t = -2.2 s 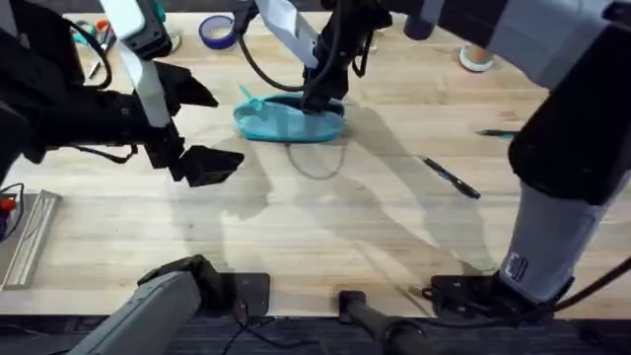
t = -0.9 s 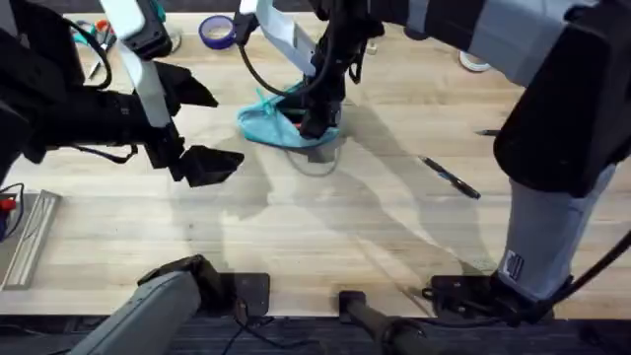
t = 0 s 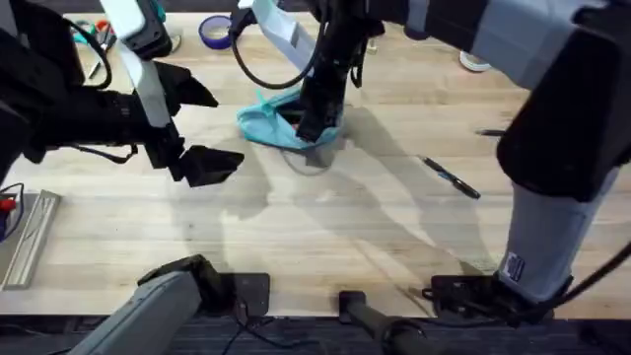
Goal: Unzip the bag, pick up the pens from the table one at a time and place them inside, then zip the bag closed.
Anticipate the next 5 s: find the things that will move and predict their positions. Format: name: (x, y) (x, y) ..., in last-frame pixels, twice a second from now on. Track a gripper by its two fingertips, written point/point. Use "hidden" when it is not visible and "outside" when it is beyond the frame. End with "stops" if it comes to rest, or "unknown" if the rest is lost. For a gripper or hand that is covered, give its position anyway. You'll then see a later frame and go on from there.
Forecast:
robot's right gripper: (304, 135)/(313, 101) (344, 83)/(368, 42) (414, 28)/(462, 14) (480, 31)/(543, 51) (520, 35)/(570, 74) (548, 51)/(593, 92) (532, 79)/(564, 118) (530, 99)/(554, 137) (513, 112)/(534, 148) (507, 120)/(521, 146) (517, 137)/(517, 137)

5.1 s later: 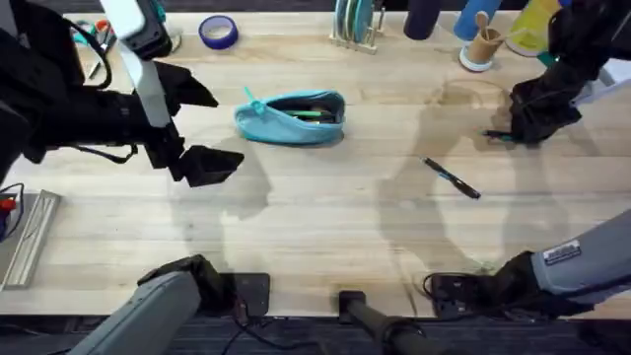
black pen with teal clip: (513, 136) (512, 137) (506, 116) (496, 101) (441, 68) (399, 78) (358, 87) (324, 96) (316, 102) (309, 108) (306, 110)
robot's right gripper: (517, 137)/(517, 137) (517, 138)/(517, 138) (514, 112)/(514, 113) (503, 89)/(503, 89) (439, 61)/(439, 61) (376, 65)/(376, 65) (339, 88)/(339, 88) (319, 98)/(319, 98) (304, 111)/(304, 111) (301, 109)/(300, 105) (303, 131)/(293, 86)

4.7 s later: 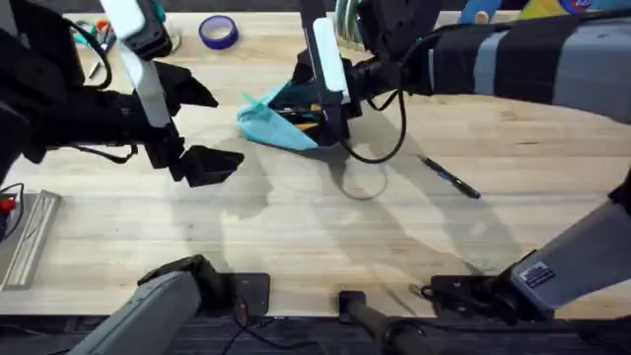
robot's right gripper: (303, 130)/(293, 87) (303, 131)/(293, 86) (301, 118)/(299, 66) (340, 113)/(356, 60) (394, 131)/(426, 74) (449, 160)/(494, 107) (467, 146)/(525, 104) (442, 154)/(488, 119) (415, 151)/(456, 129) (421, 165)/(460, 149) (416, 171)/(453, 156)

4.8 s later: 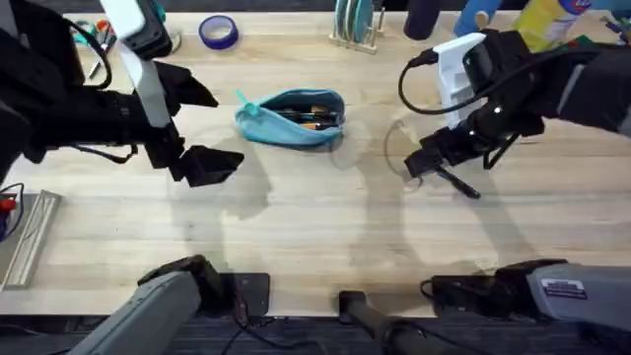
black pen with blue clip: (451, 177) (451, 177) (441, 177) (439, 168) (422, 152) (384, 127) (345, 103) (322, 95) (314, 103) (310, 110) (307, 117)
robot's right gripper: (417, 169)/(455, 154) (418, 170)/(450, 157) (432, 160)/(434, 159) (433, 158)/(433, 158) (433, 121)/(433, 120) (404, 79)/(404, 79) (331, 85)/(331, 85) (303, 88)/(303, 88) (293, 98)/(293, 98) (292, 111)/(292, 111) (293, 136)/(291, 91)

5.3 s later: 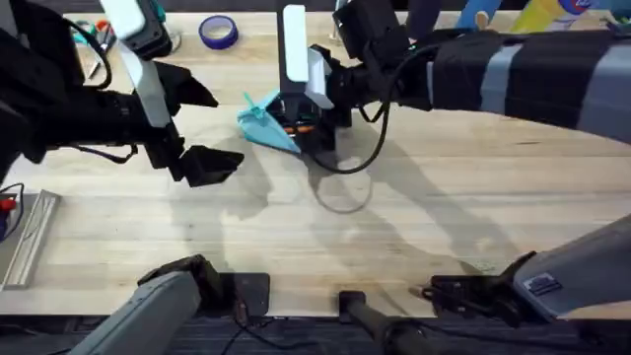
robot's left gripper: (219, 106)/(243, 151) (219, 106)/(243, 151) (219, 106)/(243, 151) (219, 107)/(243, 152) (225, 104)/(246, 153) (190, 86)/(220, 136) (206, 105)/(224, 150) (196, 109)/(216, 147) stops
robot's right gripper: (293, 137)/(291, 90) (292, 136)/(292, 90) (279, 107)/(297, 58) (267, 80)/(305, 58) (265, 75)/(305, 59) (266, 78)/(306, 62) (267, 78)/(307, 62) (267, 78)/(307, 62) (267, 77)/(307, 62) (266, 73)/(307, 64) (274, 66)/(320, 57)

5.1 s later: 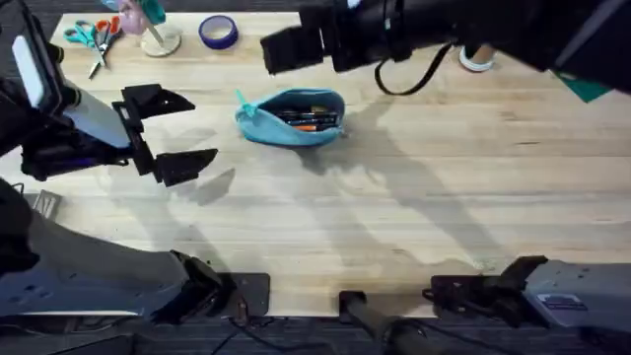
robot's right gripper: (272, 60)/(320, 51) (230, 95)/(278, 79) (213, 112)/(258, 92) (217, 115)/(256, 92) (226, 106)/(256, 87) (233, 110)/(258, 93) (245, 101)/(246, 101) (246, 101)/(246, 101) (241, 88)/(241, 88) stops

